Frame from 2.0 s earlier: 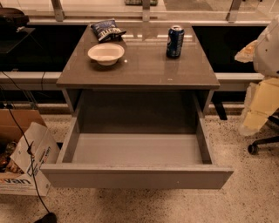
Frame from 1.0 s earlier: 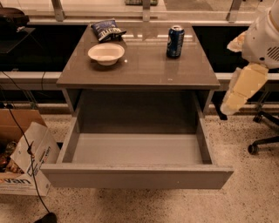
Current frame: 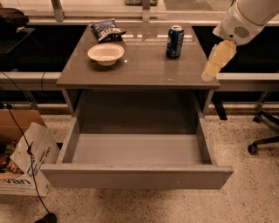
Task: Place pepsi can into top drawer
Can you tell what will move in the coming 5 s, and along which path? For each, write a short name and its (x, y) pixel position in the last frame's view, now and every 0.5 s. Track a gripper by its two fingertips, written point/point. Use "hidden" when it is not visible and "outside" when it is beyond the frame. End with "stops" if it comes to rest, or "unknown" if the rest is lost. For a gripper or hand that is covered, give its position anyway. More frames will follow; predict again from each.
blue pepsi can: (175, 42) (175, 42) (175, 42) (175, 42) (175, 42) (175, 41) (173, 37) (168, 42) stops
robot gripper with yellow fingers: (206, 78)/(214, 32) (196, 76)/(210, 34) (185, 74)/(206, 35) (174, 63)/(194, 31) (162, 51)/(181, 27) (158, 47)/(174, 25) (155, 45)/(170, 24) (156, 45)/(168, 30) (156, 44)/(167, 33) (154, 44)/(165, 33) (150, 42)/(161, 34)

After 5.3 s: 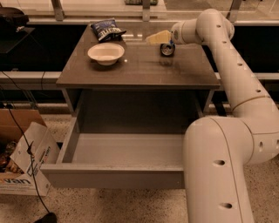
blue pepsi can: (167, 44) (169, 44) (167, 43) (164, 43) (163, 42) (163, 40) (165, 37) (167, 39) (166, 40) (163, 37) (164, 37)
robot gripper with yellow fingers: (148, 41)/(158, 34) (146, 44)/(155, 38) (146, 46)/(155, 40) (154, 45)/(159, 37) (156, 44)/(160, 37) (157, 41)/(160, 35) (159, 34)/(162, 30) (162, 33)/(165, 29) (161, 33)/(165, 29) (159, 30)/(164, 26) (160, 28)/(164, 25)

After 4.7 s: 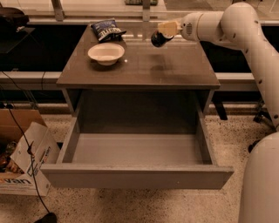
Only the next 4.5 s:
blue pepsi can: (163, 37) (163, 40) (159, 47) (162, 48) (163, 51) (162, 74) (161, 101) (158, 121) (155, 141) (149, 135)
robot gripper with yellow fingers: (159, 28)/(163, 25) (159, 30)/(164, 27) (156, 36)/(161, 33) (158, 36)/(164, 32) (158, 37)/(165, 33) (157, 59)/(164, 54) (155, 84)/(161, 80) (152, 105)/(158, 101) (149, 126)/(155, 122) (154, 128)/(161, 122)

